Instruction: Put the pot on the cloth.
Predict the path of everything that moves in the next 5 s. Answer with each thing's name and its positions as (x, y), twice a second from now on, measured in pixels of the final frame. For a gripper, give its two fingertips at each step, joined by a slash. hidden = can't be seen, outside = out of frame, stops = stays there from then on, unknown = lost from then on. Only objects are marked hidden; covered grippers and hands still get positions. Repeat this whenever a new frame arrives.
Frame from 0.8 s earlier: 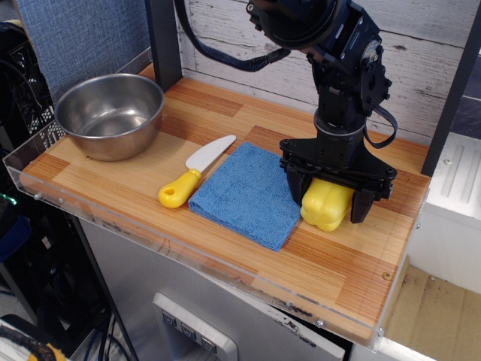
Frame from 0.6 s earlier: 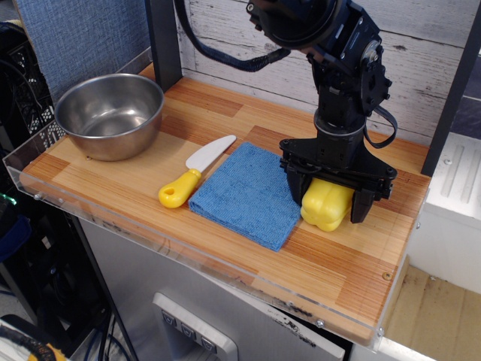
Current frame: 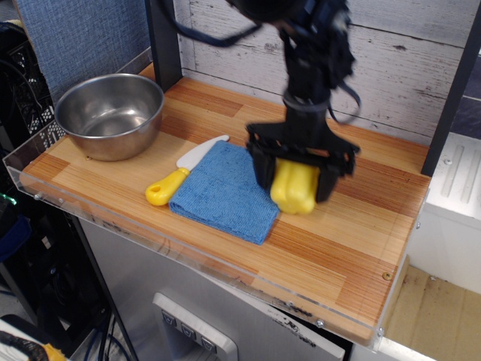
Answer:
steel pot: (110, 117) (110, 117) (110, 117) (110, 117) (110, 117) (110, 117) (109, 117) (98, 124) (140, 123) (231, 165) (246, 172)
yellow bell pepper: (296, 181) (311, 181) (326, 182) (326, 182) (326, 182) (326, 182) (326, 182) (326, 182) (326, 182) (332, 183) (341, 182)
black gripper: (266, 189)/(322, 201) (247, 152)/(303, 159) (195, 136)/(248, 139) (150, 107)/(201, 107) (127, 83)/(176, 80) (131, 120)/(178, 122) (144, 132)/(169, 136) (139, 132)/(153, 136) (186, 132)/(200, 135) (280, 185)/(294, 189) (294, 193)/(308, 198)

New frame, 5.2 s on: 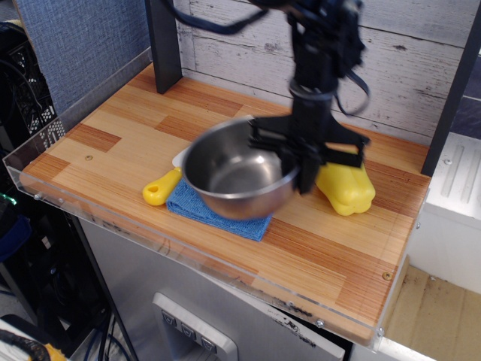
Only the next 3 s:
steel pot: (243, 168) (227, 147) (236, 164) stops
black gripper: (290, 189)/(304, 193) (277, 168)/(292, 172) (282, 189)/(296, 193) (269, 177)/(300, 183) (248, 151)/(307, 160) (233, 121)/(296, 130) (235, 120)/(297, 132)

